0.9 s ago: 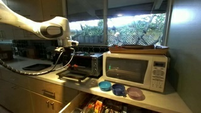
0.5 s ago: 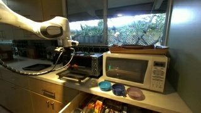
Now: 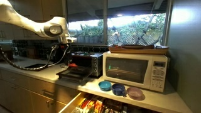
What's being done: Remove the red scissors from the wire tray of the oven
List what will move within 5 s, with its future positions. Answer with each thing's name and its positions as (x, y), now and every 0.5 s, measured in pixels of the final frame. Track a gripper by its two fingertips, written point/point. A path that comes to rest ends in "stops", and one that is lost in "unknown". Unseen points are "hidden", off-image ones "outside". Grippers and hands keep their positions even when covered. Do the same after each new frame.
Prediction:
red scissors: (74, 66) (74, 66) (74, 66) (74, 66) (74, 66) (74, 66) (74, 66) (74, 66) (74, 66) (72, 65) (65, 62)
gripper: (72, 64)/(69, 61) (68, 66)/(69, 62) (67, 66)/(68, 62) (71, 65)/(72, 60) (69, 66)/(70, 61) (69, 67)/(70, 64) (70, 67)/(71, 65) (70, 68)/(71, 65) (71, 67)/(71, 66) (71, 66)/(71, 66) (62, 61)/(62, 61)

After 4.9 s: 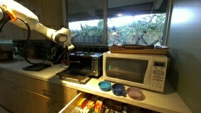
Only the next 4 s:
red scissors: (67, 62) (59, 62) (52, 62) (48, 64) (49, 66) (50, 69) (51, 72) (52, 75) (52, 75)
gripper: (65, 62)/(65, 62) (51, 60)/(51, 59) (50, 60)/(50, 60) (48, 64)/(48, 64) (54, 68)/(53, 67) (51, 70)/(50, 69) (50, 72)/(50, 72) (52, 72)/(51, 72) (52, 58)/(46, 57)

